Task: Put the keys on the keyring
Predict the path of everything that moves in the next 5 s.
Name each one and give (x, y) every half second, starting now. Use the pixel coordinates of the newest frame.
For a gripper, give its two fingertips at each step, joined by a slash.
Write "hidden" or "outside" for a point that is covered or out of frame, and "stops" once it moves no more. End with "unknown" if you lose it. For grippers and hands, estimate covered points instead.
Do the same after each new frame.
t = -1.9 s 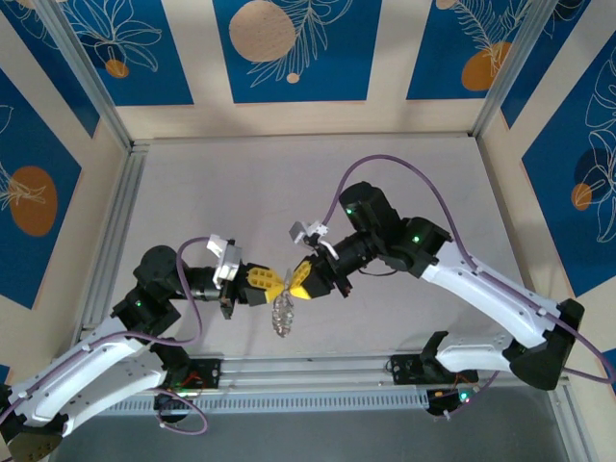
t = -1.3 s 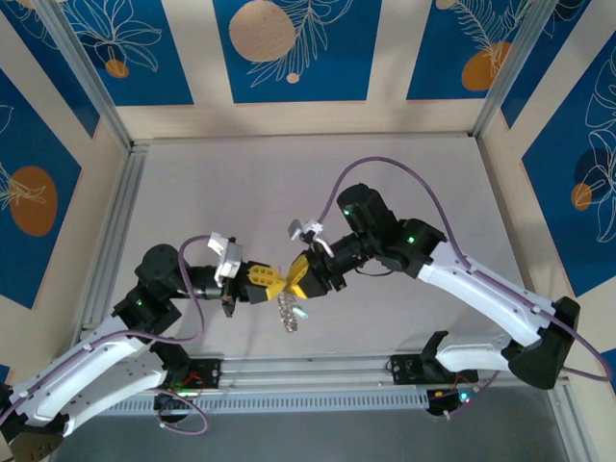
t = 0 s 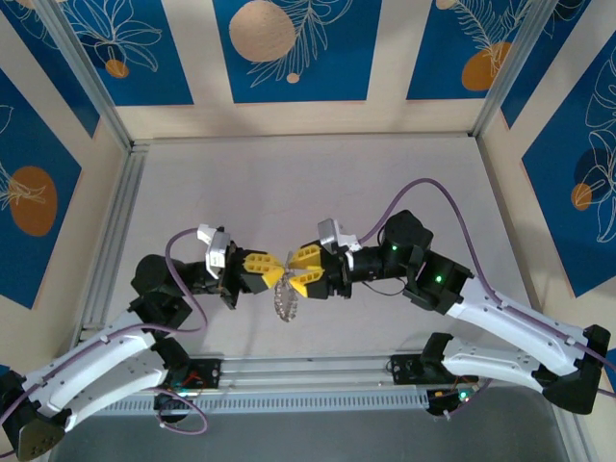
metal keyring holder plate: (286, 290) (285, 289) (284, 287) (284, 290) (286, 299) (285, 301) (282, 299) (281, 301) (282, 296) (286, 290) (288, 293)
key with mint tag: hidden hidden hidden hidden hidden (281, 322) (289, 310) hidden hidden hidden hidden
robot's left gripper: (282, 268)/(282, 268) (283, 267)/(283, 267) (283, 267)/(283, 267) (280, 255)/(281, 266) (278, 261)/(281, 274) (280, 270)/(282, 283) (281, 277)/(281, 281) (283, 277)/(283, 277) (283, 275)/(283, 275) (284, 271)/(284, 271) (286, 269)/(286, 269)
robot's right gripper: (290, 281)/(289, 266) (288, 271)/(287, 268) (284, 272)/(284, 271) (292, 259)/(292, 259) (298, 267)/(298, 266) (292, 277)/(292, 276) (285, 281)/(285, 281) (287, 279)/(287, 279) (288, 279)/(288, 277) stops

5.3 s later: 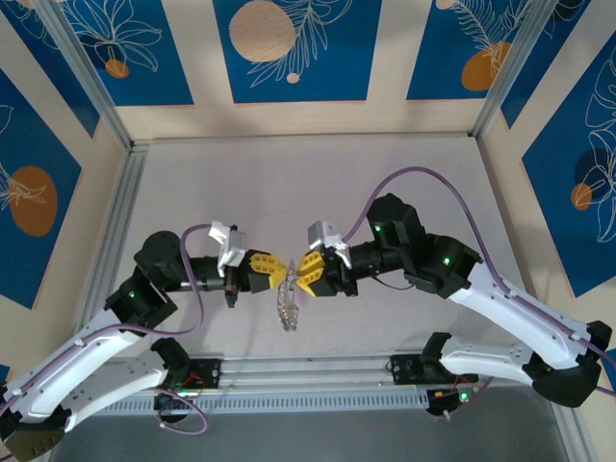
metal keyring holder plate: (288, 297) (285, 283) (288, 290) (286, 289) (280, 290) (282, 298) (286, 298) (290, 299) (290, 296) (288, 291) (288, 290)
key with mint tag: hidden hidden hidden (295, 302) hidden (288, 319) (283, 321) (279, 323) hidden hidden hidden
robot's right gripper: (298, 282)/(297, 273) (296, 288)/(295, 278) (297, 282)/(296, 275) (297, 283)/(296, 279) (294, 281)/(293, 276) (292, 277)/(292, 277) (285, 275)/(285, 275) (287, 272)/(285, 264) (296, 267)/(295, 256) (291, 274)/(290, 263) (291, 277)/(289, 266)

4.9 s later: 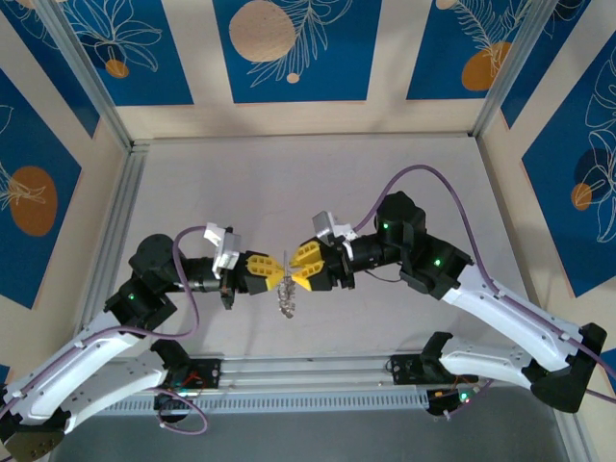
metal keyring holder plate: (286, 287) (290, 288) (290, 278) (278, 274) (286, 290) (283, 298) (285, 298) (278, 297) (282, 294) (281, 294) (276, 292)
robot's left gripper: (284, 272)/(284, 272) (284, 271)/(284, 271) (277, 258)/(279, 269) (269, 260)/(273, 272) (269, 265)/(272, 276) (277, 274)/(278, 284) (279, 280)/(279, 280) (275, 277)/(275, 277) stops
robot's right gripper: (292, 277)/(290, 265) (287, 273)/(287, 272) (293, 252)/(293, 252) (286, 259)/(286, 259) (285, 276)/(285, 276) (283, 282)/(283, 282) (281, 281)/(281, 281) (279, 285)/(279, 276) (294, 278)/(295, 272) (287, 285)/(286, 280) (281, 282)/(281, 281)

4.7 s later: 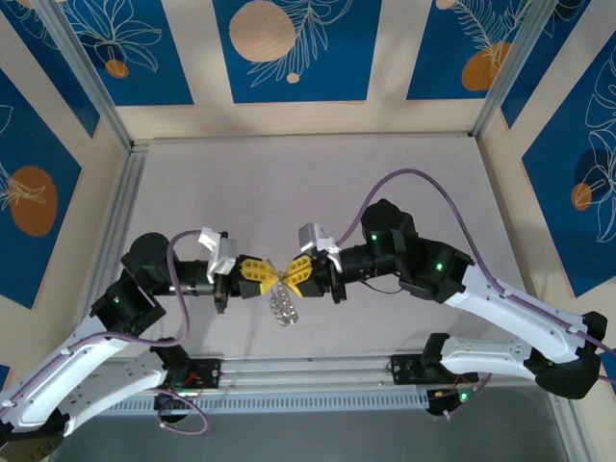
metal keyring holder plate: (280, 295) (273, 290) (273, 286) (284, 290) (299, 285) (313, 276) (296, 262) (288, 258) stops
key with mint tag: hidden hidden hidden hidden hidden (296, 295) hidden hidden hidden (248, 256) (248, 256)
robot's left gripper: (277, 275)/(277, 275) (278, 272)/(278, 272) (279, 269)/(279, 269) (278, 264)/(278, 264) (289, 268)/(289, 268) (312, 259)/(312, 259) (315, 247)/(315, 247) (292, 233)/(315, 245) (201, 232)/(237, 232) (164, 230)/(200, 226) (166, 225)/(200, 221)
robot's right gripper: (284, 283)/(284, 279) (280, 282)/(280, 281) (281, 277)/(281, 277) (293, 269)/(293, 262) (329, 239)/(342, 226) (351, 230)/(369, 221) (365, 218)/(392, 213) (380, 222)/(412, 222) (385, 223)/(416, 225) (385, 212)/(416, 209) (388, 213)/(419, 212)

